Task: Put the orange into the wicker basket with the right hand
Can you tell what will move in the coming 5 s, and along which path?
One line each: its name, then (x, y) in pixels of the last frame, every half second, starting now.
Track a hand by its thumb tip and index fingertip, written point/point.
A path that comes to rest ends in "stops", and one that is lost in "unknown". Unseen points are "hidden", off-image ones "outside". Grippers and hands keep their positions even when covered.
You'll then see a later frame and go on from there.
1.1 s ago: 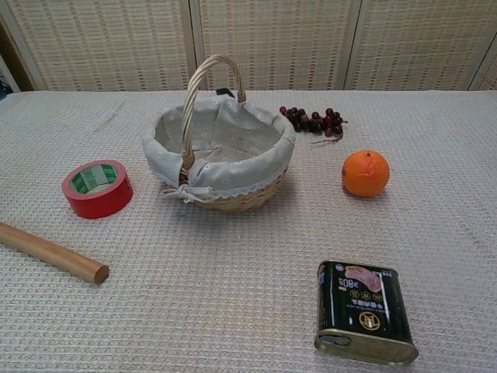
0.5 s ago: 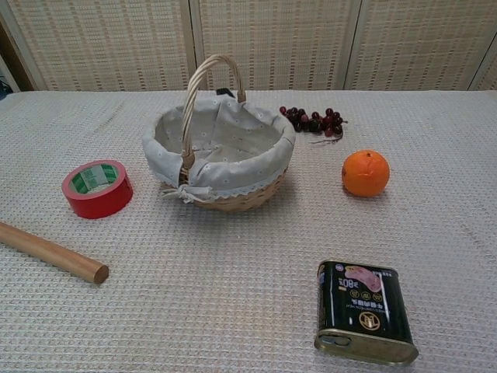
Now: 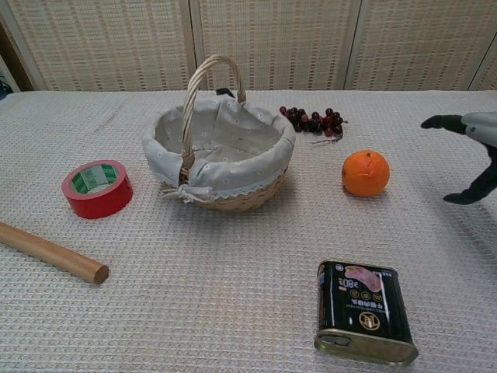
orange: (366, 173) (366, 173) (366, 171) (358, 155) (304, 119) (269, 109) (248, 103) (235, 118) (232, 127) (217, 155) (215, 157)
wicker basket with cloth lining: (220, 149) (220, 149) (220, 149) (219, 149) (216, 149) (202, 149) (196, 148) stops
right robot hand: (445, 198)/(422, 126) (374, 198)/(360, 133) (345, 191)/(337, 130) (330, 163)/(328, 104) (274, 128)/(275, 76) (239, 118)/(242, 73) (219, 112)/(224, 74) (205, 131)/(207, 94) (221, 119)/(218, 38) (314, 116)/(306, 29) (441, 120)/(426, 24)

